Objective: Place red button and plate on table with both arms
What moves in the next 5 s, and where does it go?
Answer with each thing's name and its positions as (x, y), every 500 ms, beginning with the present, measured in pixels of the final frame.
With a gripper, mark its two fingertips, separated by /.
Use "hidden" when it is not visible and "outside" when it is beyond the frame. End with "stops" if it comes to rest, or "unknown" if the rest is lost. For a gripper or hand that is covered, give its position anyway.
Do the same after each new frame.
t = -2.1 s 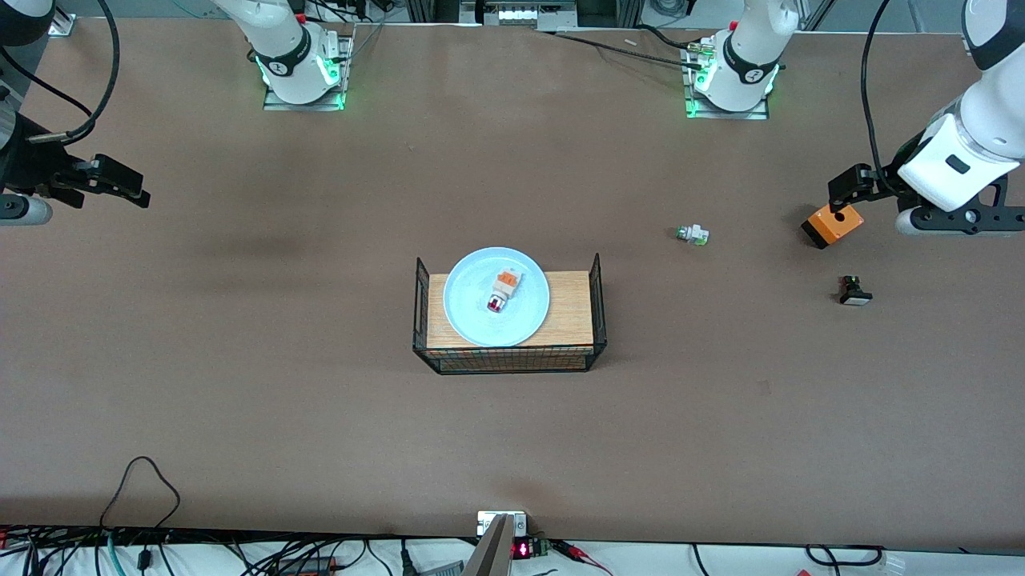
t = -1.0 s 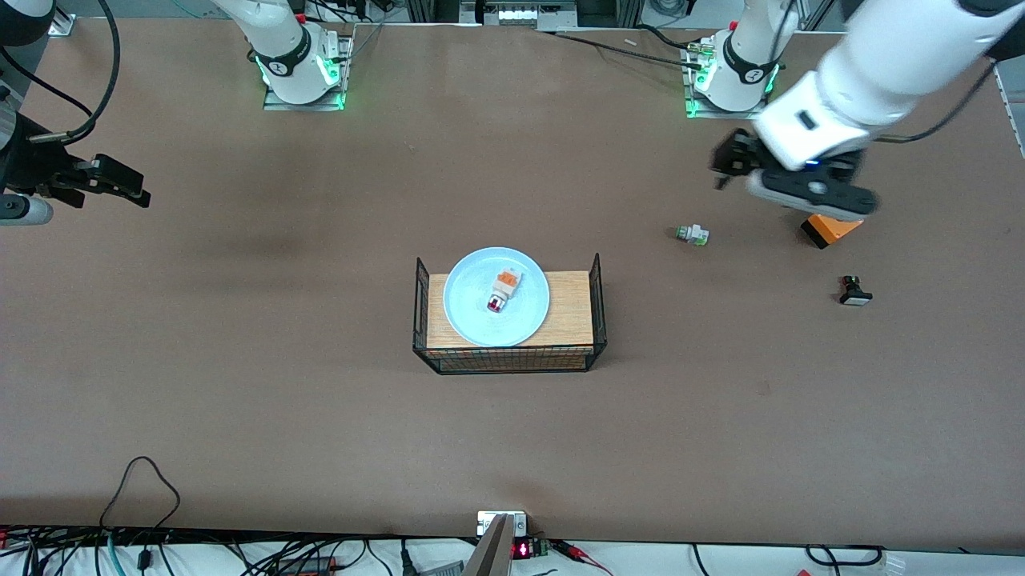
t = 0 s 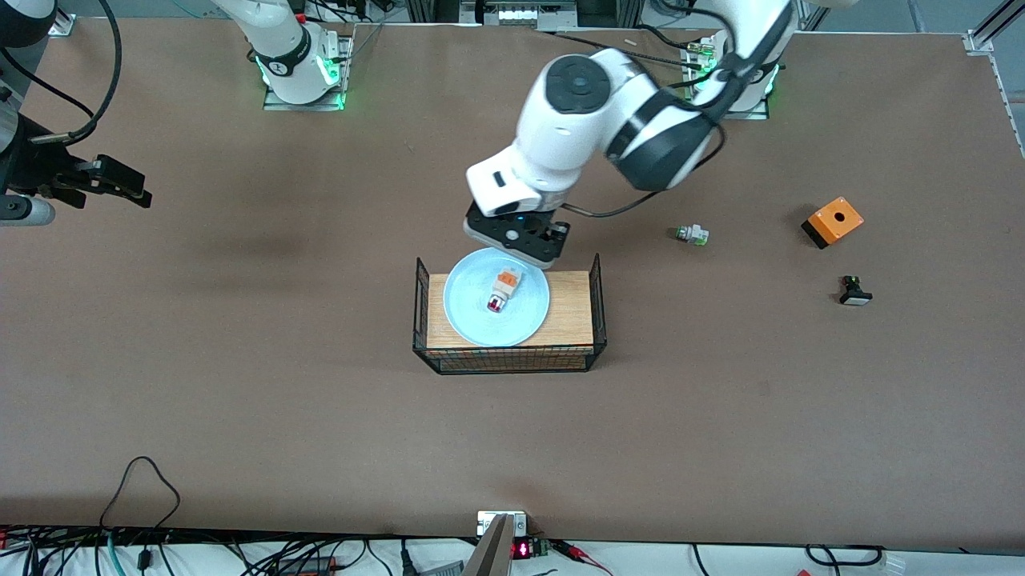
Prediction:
red button: (503, 290) (503, 290) (503, 290) (501, 284) (615, 264) hidden hidden (753, 301) stops
light blue plate: (497, 296) (497, 296) (497, 296) (497, 296) (497, 296) (497, 296) (497, 296) (497, 296) (497, 297) (498, 300) (495, 271)
robot's left gripper: (482, 236)/(531, 258) (480, 272)/(525, 288) (483, 285)/(514, 295) (489, 282)/(510, 288) (597, 247)/(624, 249) (734, 281)/(757, 290) (776, 301)/(794, 313) (747, 297)/(762, 308) (748, 290)/(784, 316) (767, 255)/(816, 278) (796, 233)/(859, 245)
robot's right gripper: (86, 203)/(146, 202) (86, 203)/(146, 203) (86, 203)/(146, 203) (88, 204)/(148, 204) (192, 190)/(246, 210) (331, 209)/(373, 241) (437, 235)/(468, 271) (440, 254)/(468, 290) (450, 266)/(466, 287) (463, 271)/(465, 274) (462, 231)/(463, 232)

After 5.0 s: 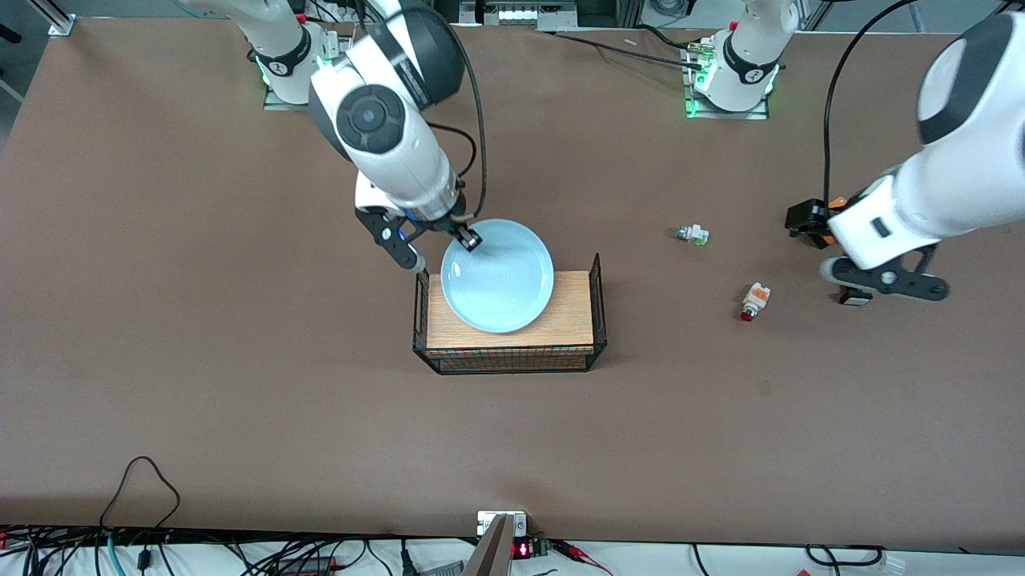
light blue plate: (497, 275) (444, 240) (327, 272) (258, 268) (258, 281) (274, 284) stops
robot's left gripper: (793, 231)/(856, 244) (814, 242)/(876, 247) (821, 218)/(883, 222) stops
robot's right gripper: (462, 236)/(463, 237) (416, 189)/(418, 190) (264, 244)/(265, 245) (200, 249)/(201, 249) (208, 280)/(209, 281) (232, 280)/(233, 280) (223, 287)/(232, 286) (195, 282)/(236, 282) (163, 267)/(217, 264) (60, 226)/(123, 230) (65, 219)/(127, 223)

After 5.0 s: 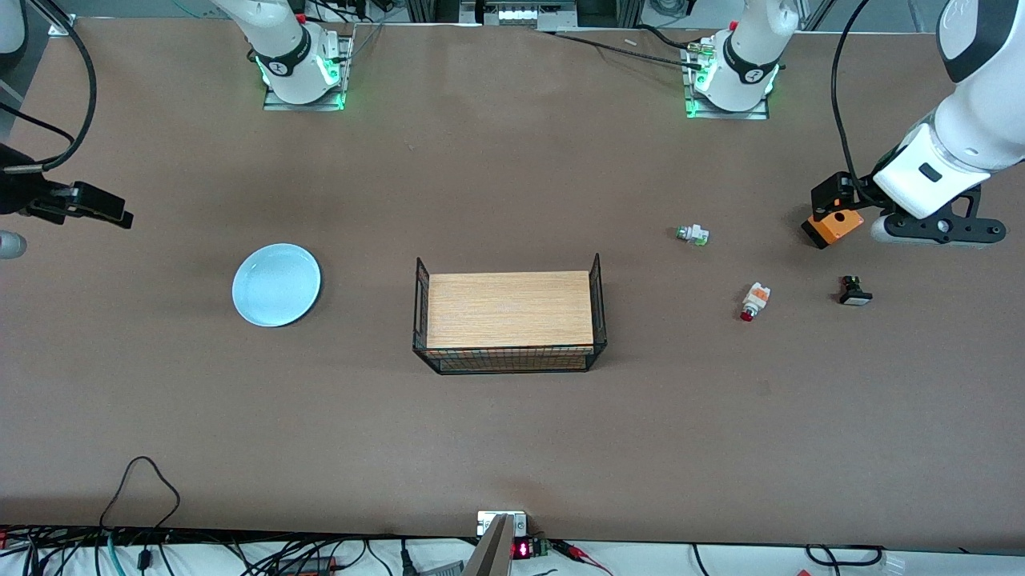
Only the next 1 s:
robot's right gripper: (67, 217)/(128, 221) (61, 195)/(123, 198) (63, 195)/(125, 198)

